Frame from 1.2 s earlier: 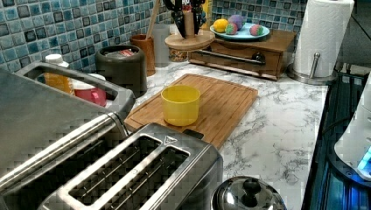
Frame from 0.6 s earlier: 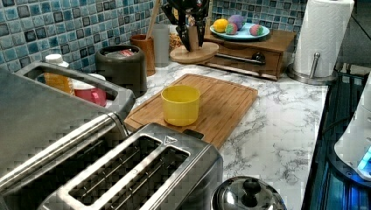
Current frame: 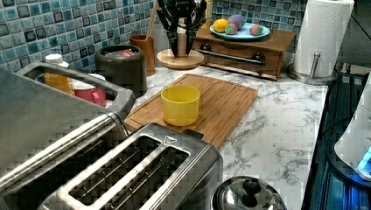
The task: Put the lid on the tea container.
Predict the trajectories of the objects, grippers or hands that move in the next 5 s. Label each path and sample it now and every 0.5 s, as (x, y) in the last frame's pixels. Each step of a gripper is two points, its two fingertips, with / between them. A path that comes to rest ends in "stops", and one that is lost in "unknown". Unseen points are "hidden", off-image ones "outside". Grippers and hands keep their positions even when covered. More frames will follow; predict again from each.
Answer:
round wooden lid with handle: (180, 56) (173, 49) (162, 41) (150, 33) (137, 26) (128, 28) (126, 40) (118, 43) (118, 41) (119, 44) (119, 46)
black robot gripper: (176, 56)/(188, 55) (169, 49)/(180, 48) (158, 41)/(169, 41) (146, 33)/(158, 33) (133, 25)/(144, 25) (124, 27)/(135, 27) (121, 38)/(133, 38) (113, 41)/(125, 41) (114, 39)/(126, 39) (114, 42)/(126, 42) (114, 44)/(128, 44)

